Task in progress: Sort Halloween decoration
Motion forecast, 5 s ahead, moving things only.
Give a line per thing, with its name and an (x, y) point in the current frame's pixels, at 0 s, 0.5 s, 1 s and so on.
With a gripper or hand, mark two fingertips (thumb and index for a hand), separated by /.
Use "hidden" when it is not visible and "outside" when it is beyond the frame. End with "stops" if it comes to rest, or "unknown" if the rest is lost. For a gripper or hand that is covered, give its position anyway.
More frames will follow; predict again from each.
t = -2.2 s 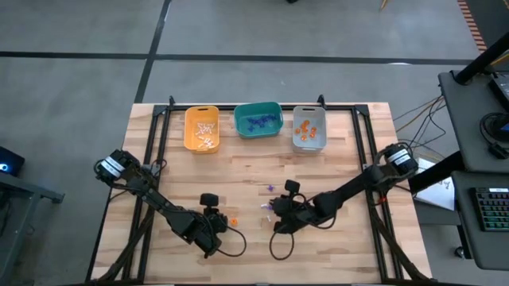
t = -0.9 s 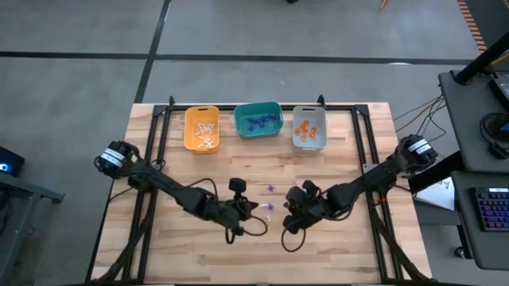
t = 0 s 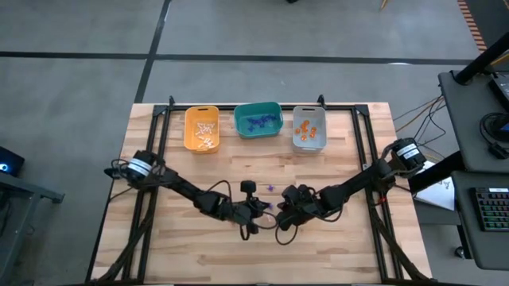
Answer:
robot's left gripper: (269, 204)/(269, 204) (271, 206)/(271, 206) (270, 206)/(270, 206) (268, 205)/(268, 205) (266, 205)/(266, 205) (266, 203)/(266, 203) (253, 187)/(253, 187) (239, 187)/(239, 187) stops
robot's right gripper: (278, 206)/(278, 206) (276, 209)/(279, 206) (275, 209)/(279, 205) (275, 209)/(277, 203) (269, 212)/(272, 207) (270, 208)/(270, 207) (269, 201)/(269, 201) (273, 206)/(273, 205) (274, 208)/(275, 204) (272, 211)/(274, 202) (272, 207)/(273, 206)

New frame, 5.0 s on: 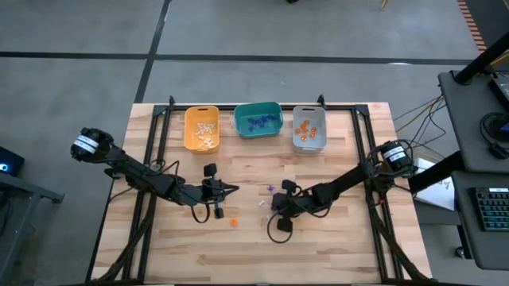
robot's left gripper: (239, 188)/(239, 188) (240, 186)/(240, 186) (242, 191)/(242, 191) (265, 200)/(265, 200) (275, 207)/(275, 207) stops
robot's right gripper: (272, 207)/(273, 206) (270, 200)/(270, 200) (275, 200)/(275, 200) (285, 215)/(285, 215) (286, 209)/(286, 209) (280, 207)/(282, 205) (279, 206)/(283, 202) (280, 206)/(285, 202) (280, 207)/(284, 203) (276, 212)/(280, 208) (276, 212)/(279, 209)

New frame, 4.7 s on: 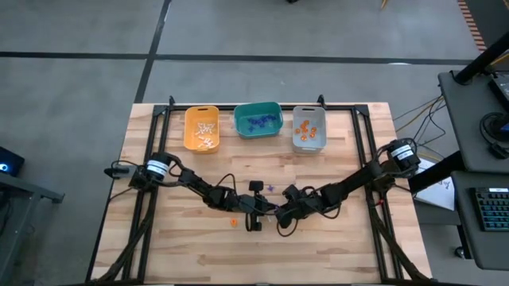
purple toy spider: (279, 208) (279, 208) (280, 207) (275, 187) (268, 166) (260, 144) (252, 123) stops
robot's left gripper: (274, 207)/(274, 207) (274, 207)/(274, 207) (274, 205)/(274, 205) (269, 197)/(269, 197) (241, 187)/(241, 187) (234, 184)/(234, 184) (231, 189)/(231, 189) (232, 204)/(232, 211) (236, 213)/(236, 223) (235, 217)/(235, 227) (237, 218)/(237, 227)
robot's right gripper: (276, 212)/(279, 209) (278, 210)/(278, 210) (279, 209)/(279, 209) (275, 191)/(275, 191) (267, 146)/(267, 146) (262, 118)/(263, 118) (257, 119)/(262, 114) (266, 138)/(269, 131) (269, 160)/(271, 154) (273, 171)/(275, 165) (273, 171)/(275, 165)

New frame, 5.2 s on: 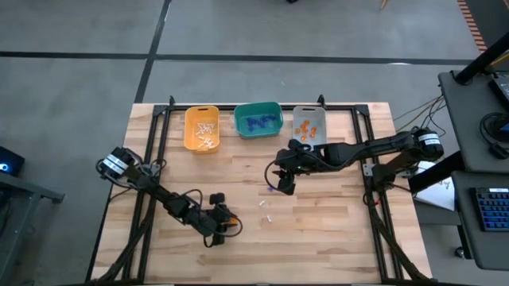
orange toy pumpkin: (233, 222) (233, 221) (236, 214) (257, 189) (270, 151) (286, 133) (298, 132) (305, 134) (304, 138) (305, 141) (306, 142)
hand on the left: outside outside outside outside (8, 237)/(12, 230) (21, 192)/(27, 189) outside outside outside outside outside
hand on the right: outside outside outside outside (124, 254)/(133, 259) (83, 217)/(91, 218) (44, 215)/(50, 214) (21, 220)/(28, 218) outside outside outside
robot's left gripper: (235, 218)/(236, 224) (235, 220)/(235, 223) (241, 213)/(241, 216) (260, 188)/(260, 192) (274, 146)/(275, 149) (286, 130)/(286, 133) (304, 127)/(305, 130) (308, 129)/(309, 131) (306, 124)/(308, 131) (296, 124)/(298, 133) (267, 150)/(268, 159)
robot's right gripper: (273, 172)/(275, 165) (273, 171)/(275, 165) (291, 167)/(293, 160) (303, 165)/(304, 158) (300, 171)/(300, 164) (301, 183)/(299, 175) (301, 186)/(298, 178) (300, 186)/(298, 178) (300, 186)/(298, 178) (302, 188)/(300, 181) (292, 193)/(292, 186)

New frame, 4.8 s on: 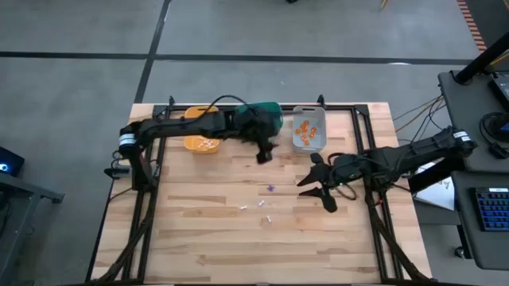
white toy bone: (262, 203) (262, 203) (262, 203) (262, 203) hidden hidden hidden hidden (209, 137) stops
robot's left gripper: (276, 134)/(278, 143) (255, 171)/(255, 180) (233, 173)/(235, 182) (224, 168)/(225, 177) (224, 168)/(225, 177) (221, 166)/(222, 175) (206, 152)/(207, 162) (206, 152)/(206, 162) (207, 154)/(208, 164) (215, 165)/(216, 174) (230, 190)/(231, 200)
robot's right gripper: (299, 194)/(297, 187) (284, 196)/(284, 189) (266, 200)/(265, 193) (262, 204)/(261, 198) (262, 202)/(262, 201) (242, 177)/(242, 177) (218, 136)/(218, 136) (207, 135)/(207, 134) (205, 136)/(207, 131) (235, 152)/(236, 147) (263, 188)/(264, 183)

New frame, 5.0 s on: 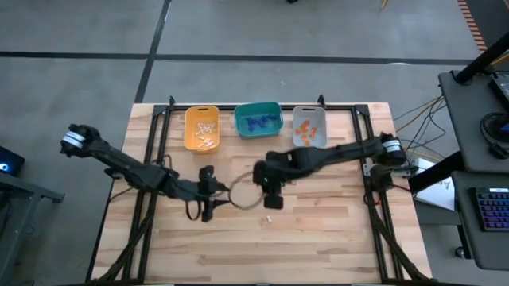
white toy bone: (243, 207) (243, 207) (243, 207) (243, 207) hidden hidden hidden hidden hidden (203, 130) (203, 130)
robot's left gripper: (230, 190)/(231, 200) (239, 205)/(239, 214) (243, 202)/(244, 210) (243, 208)/(243, 209) (242, 203)/(242, 203) (224, 157)/(224, 157) (202, 123)/(202, 123) (202, 125)/(202, 125) (209, 120)/(209, 120) (234, 154)/(234, 154) (250, 172)/(250, 172)
robot's right gripper: (263, 188)/(264, 183) (278, 207)/(279, 202) (288, 209)/(289, 203) (290, 208)/(290, 202) (291, 211)/(291, 206) (293, 216)/(294, 211) (293, 216)/(294, 211) (293, 215)/(293, 209) (284, 203)/(285, 198) (271, 198)/(272, 193) (271, 190)/(272, 185)

